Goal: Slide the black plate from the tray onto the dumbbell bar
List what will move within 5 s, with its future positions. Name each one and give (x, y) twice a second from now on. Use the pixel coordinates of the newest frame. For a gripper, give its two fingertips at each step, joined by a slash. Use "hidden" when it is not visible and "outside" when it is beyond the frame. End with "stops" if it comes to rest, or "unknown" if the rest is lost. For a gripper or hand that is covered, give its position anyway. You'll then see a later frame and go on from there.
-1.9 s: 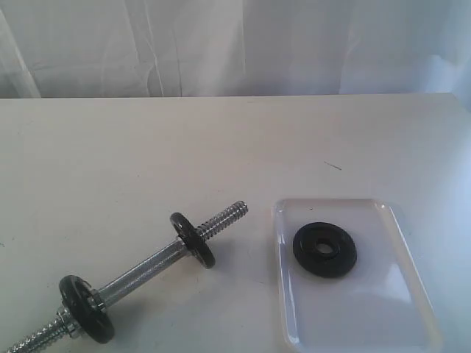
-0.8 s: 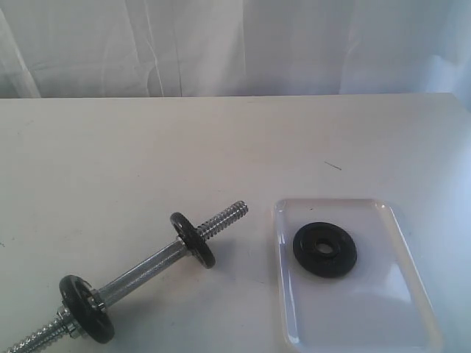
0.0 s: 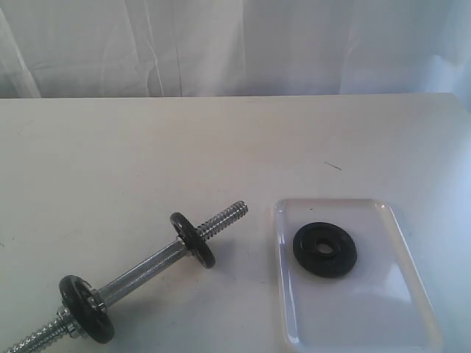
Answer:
robot's left gripper: outside outside (86, 238)/(88, 240) (131, 252)/(138, 261) (135, 243)/(161, 279) (140, 258)/(168, 291) (147, 264)/(167, 284) (150, 269)/(163, 284) (149, 261)/(162, 276) (147, 265)/(160, 281) (147, 265)/(160, 281)

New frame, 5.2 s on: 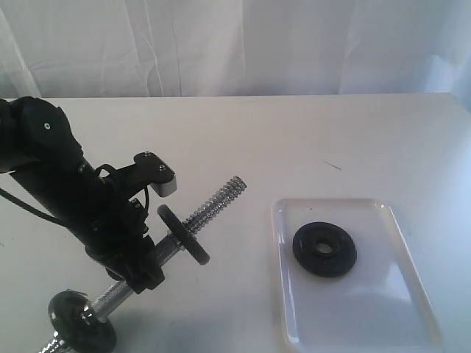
robot's right gripper: outside (361, 179)/(361, 179) (328, 211)/(328, 211) (286, 226)/(347, 223) (282, 235)/(342, 230) (281, 191)/(335, 173) (300, 231)/(346, 195) (281, 242)/(331, 214) (304, 256)/(355, 226) (301, 261)/(353, 233) (304, 279)/(356, 250)

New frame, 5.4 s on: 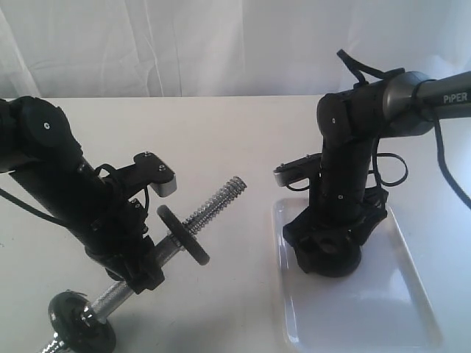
black weight plate: (329, 250) (337, 252) (329, 214) (313, 189) (269, 182) (275, 167) (269, 176) (268, 183) (266, 197) (261, 203) (257, 205)
robot's left gripper: (147, 266)/(160, 281) (147, 266)/(160, 282) (150, 264)/(161, 281) (150, 270)/(157, 290) (149, 272)/(155, 294) (152, 272)/(157, 294) (155, 267)/(161, 288) (157, 266)/(163, 287) (157, 266)/(163, 288) (157, 267)/(161, 289) (151, 272)/(153, 296)
robot's right gripper: (308, 281)/(359, 256) (312, 271)/(363, 246) (294, 226)/(349, 206) (279, 196)/(334, 175) (235, 193)/(277, 177) (249, 164)/(291, 174) (240, 174)/(283, 189) (240, 180)/(282, 196) (235, 192)/(276, 211) (231, 198)/(272, 219) (221, 215)/(264, 229)

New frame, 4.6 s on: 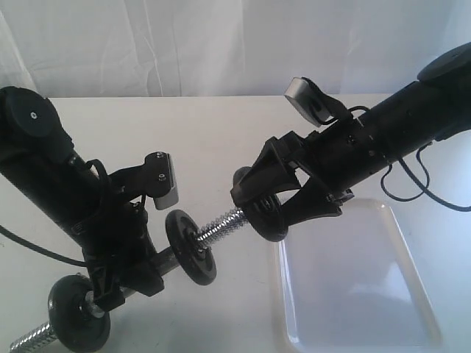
black weight plate: (261, 204) (257, 206) (253, 208) (250, 208) (246, 207) (239, 201) (240, 210) (235, 223) (234, 228) (228, 238) (222, 249)
chrome dumbbell bar with plates: (136, 279) (133, 280) (130, 281) (134, 280) (142, 277) (159, 271) (164, 275) (162, 279) (162, 281) (160, 285) (157, 288)
robot's left gripper: (157, 267)/(161, 290) (151, 272)/(153, 296) (152, 270)/(155, 294) (156, 270)/(158, 294) (156, 269)/(158, 294) (185, 256)/(192, 277) (184, 262)/(192, 282) (180, 269)/(188, 288) (180, 269)/(187, 289) (180, 271)/(188, 291) (175, 274)/(183, 294)
robot's right gripper: (229, 201)/(270, 221) (221, 215)/(264, 229) (218, 208)/(261, 223) (219, 208)/(260, 222) (212, 202)/(252, 221) (197, 194)/(233, 215) (203, 208)/(241, 224) (193, 217)/(236, 233) (196, 222)/(239, 236) (205, 227)/(247, 239) (217, 216)/(256, 231)

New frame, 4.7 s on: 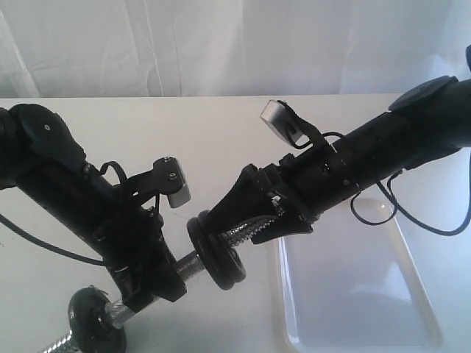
black weight plate: (222, 246) (222, 250) (223, 254) (224, 259) (223, 269) (224, 272) (224, 271) (224, 268) (227, 269) (230, 268) (235, 262)
chrome dumbbell bar with plates: (157, 287) (157, 289) (157, 291) (156, 293) (151, 296) (150, 298) (150, 297) (149, 294) (151, 296) (153, 296) (159, 292)
robot's left gripper: (176, 273)/(183, 294) (175, 274)/(183, 294) (175, 281)/(182, 301) (175, 280)/(182, 300) (172, 288)/(180, 307) (172, 288)/(181, 308) (175, 287)/(186, 311) (155, 293)/(167, 320) (159, 295)/(167, 314) (163, 296)/(172, 314) (170, 292)/(181, 309)
robot's right gripper: (205, 227)/(246, 239) (232, 204)/(271, 222) (259, 162)/(287, 185) (269, 146)/(269, 147) (251, 122)/(251, 123) (234, 131)/(235, 132) stops

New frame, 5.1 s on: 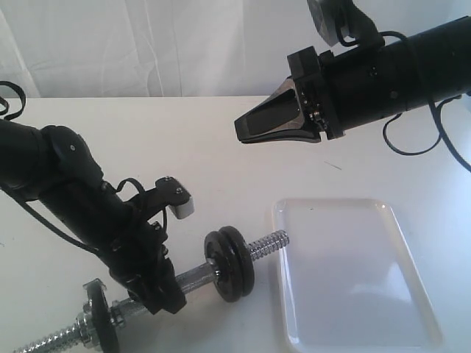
black weight plate: (235, 261) (241, 250) (247, 237) (254, 228) (258, 230) (254, 228) (251, 225) (248, 219) (247, 209) (249, 204) (251, 202)
chrome dumbbell bar with plates: (160, 291) (168, 284) (183, 276) (202, 273) (209, 277) (204, 274) (199, 269) (199, 264) (204, 255) (216, 253) (228, 254)
robot's left gripper: (172, 290)/(183, 306) (180, 281)/(193, 295) (190, 266)/(205, 277) (220, 230)/(222, 231) (219, 237)/(221, 238) (195, 247)/(223, 263) (195, 271)/(217, 281) (201, 265)/(219, 270) (207, 253)/(226, 253) (212, 248)/(232, 246) (225, 249)/(246, 244)

